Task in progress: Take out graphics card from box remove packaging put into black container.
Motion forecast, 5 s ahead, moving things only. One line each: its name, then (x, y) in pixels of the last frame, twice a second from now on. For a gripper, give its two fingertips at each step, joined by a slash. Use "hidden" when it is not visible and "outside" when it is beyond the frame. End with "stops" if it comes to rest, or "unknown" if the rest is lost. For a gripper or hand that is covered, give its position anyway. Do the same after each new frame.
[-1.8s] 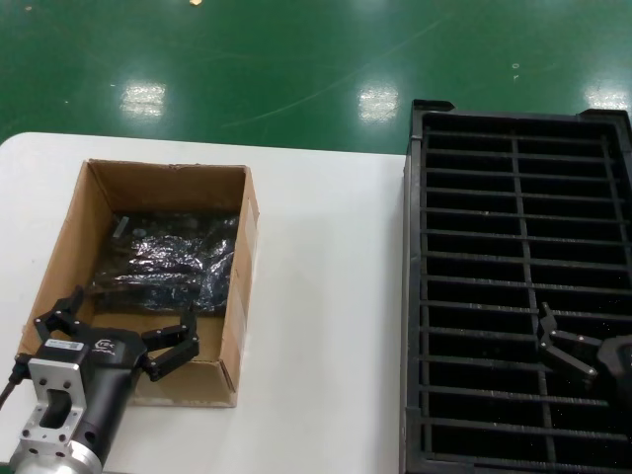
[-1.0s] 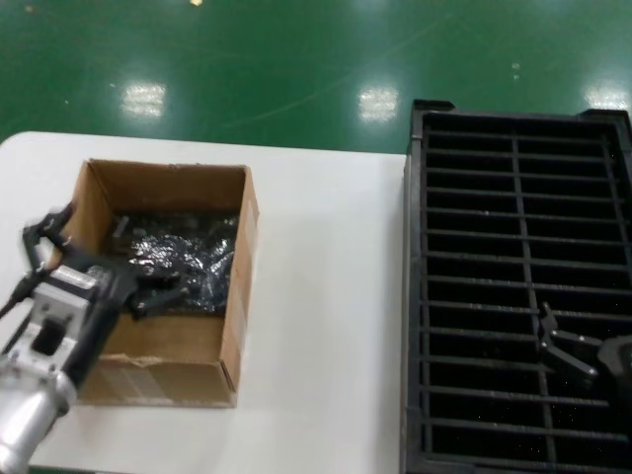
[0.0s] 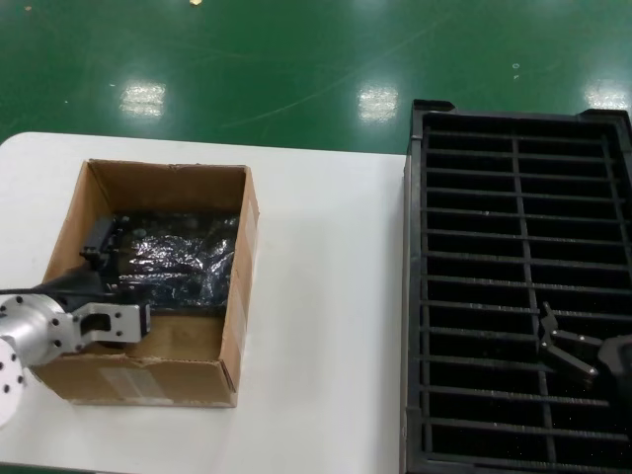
graphics card: (162, 261) (163, 261) (163, 261) (164, 259) (160, 248) (144, 213) (134, 183) (168, 229) (195, 259) stops
translucent anti-static bag: (168, 261) (169, 261) (170, 261) (171, 259) (168, 248) (156, 212) (155, 180) (200, 229) (224, 261) (223, 264) (223, 266)
robot's left gripper: (127, 221)/(137, 305) (139, 218)/(151, 289) (147, 228)/(156, 274) (149, 238)/(152, 254) (144, 232)/(146, 238) (128, 179)/(130, 184) (114, 138)/(116, 144) (177, 215)/(179, 221) (201, 238)/(202, 244) stops
robot's right gripper: (551, 303)/outside (551, 303)/outside (551, 303)/outside (551, 303)/outside (551, 303)/outside (551, 303)/outside (551, 303)/outside (551, 303)/outside (553, 303)/outside (482, 260)/(588, 234) (436, 249)/(522, 211)

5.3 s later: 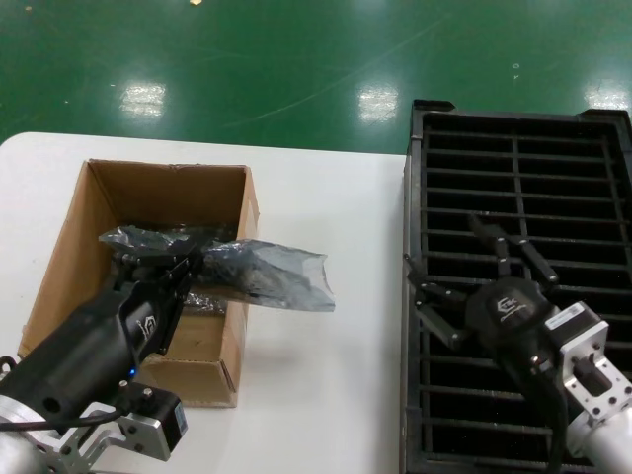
robot's right gripper: (415, 258)/(478, 222) (355, 285)/(385, 257) (337, 284)/(344, 275) (325, 276)/(329, 271) (306, 296)/(310, 290) (301, 280)/(304, 275) (282, 284)/(284, 278) (280, 277)/(286, 264) (260, 297)/(272, 269) (260, 293)/(265, 282) (267, 284)/(271, 278)

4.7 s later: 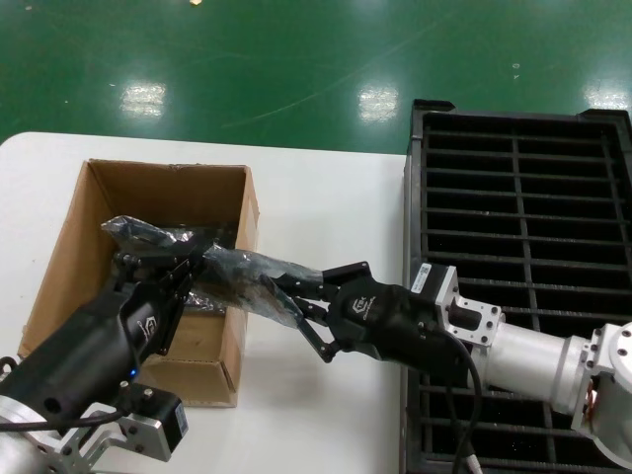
graphics card: (194, 264) (194, 264) (193, 262) (193, 258) (201, 256) (221, 261) (306, 281) (391, 302) (408, 306) (418, 324) (423, 332)
translucent anti-static bag: (214, 270) (214, 271) (213, 270) (212, 261) (212, 251) (214, 249) (219, 245) (223, 241) stops
robot's right gripper: (264, 285)/(269, 277) (266, 289)/(272, 281) (254, 291)/(270, 268) (239, 280)/(257, 259) (259, 262)/(268, 253) (277, 275)/(284, 266) (338, 299)/(345, 287) (458, 332)/(466, 319) (467, 334)/(475, 322) (454, 333)/(460, 319) (484, 334)/(488, 320)

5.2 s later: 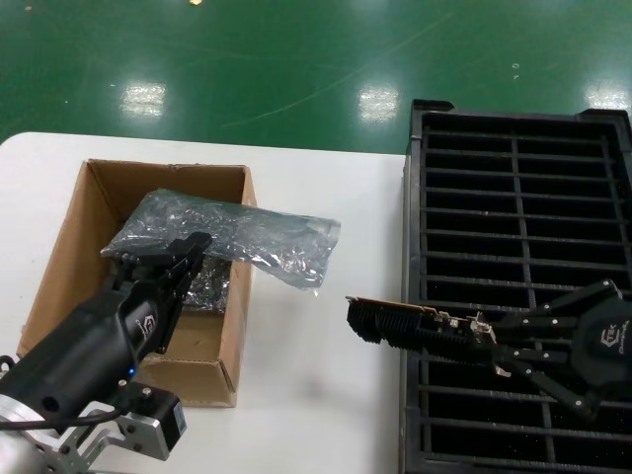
graphics card: (425, 332) (462, 371) (490, 388) (508, 389) (526, 390) (533, 394) (533, 401) (498, 405) stops
robot's right gripper: (484, 334)/(489, 320) (522, 364)/(524, 350) (547, 381)/(548, 368) (562, 385)/(563, 372) (578, 384)/(579, 371) (587, 378)/(588, 365) (577, 390)/(576, 376) (541, 392)/(539, 376) (500, 393)/(498, 350) (503, 305)/(540, 249) (590, 291)/outside

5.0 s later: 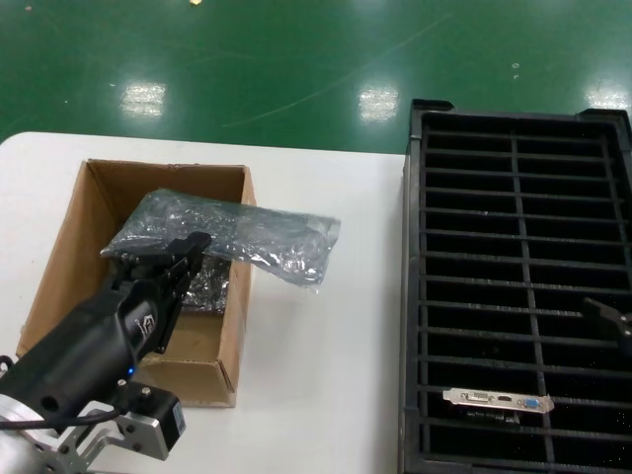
translucent anti-static bag: (225, 237) (227, 237) (286, 234) (333, 307) (324, 349) (320, 350) stops
robot's left gripper: (201, 238)/(202, 244) (201, 238)/(202, 244) (247, 232)/(250, 238) (297, 301)/(302, 305) (299, 318)/(305, 320) (269, 219)/(290, 223) (12, 36)/(97, 77) (50, 55)/(158, 109) (78, 93)/(199, 147) (92, 142)/(209, 182) (90, 204)/(201, 228)
robot's right gripper: (590, 291)/outside (630, 268)/outside outside outside outside outside (630, 268)/outside (600, 273)/outside (574, 280)/outside (558, 287)/outside (552, 294)/outside

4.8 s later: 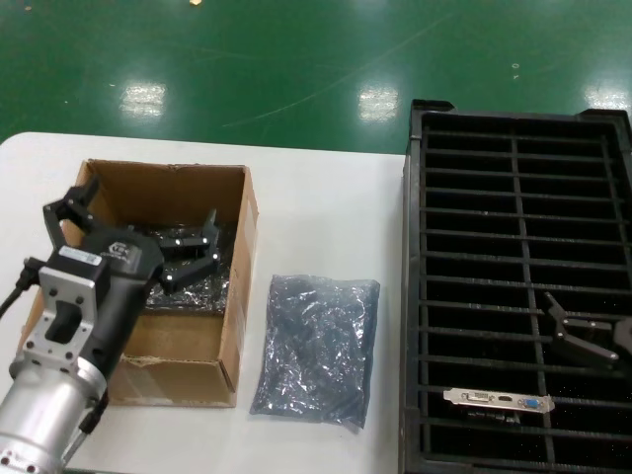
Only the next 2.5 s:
robot's left gripper: (92, 177)/(206, 208) (83, 248)/(191, 262) (78, 278)/(184, 286) stops

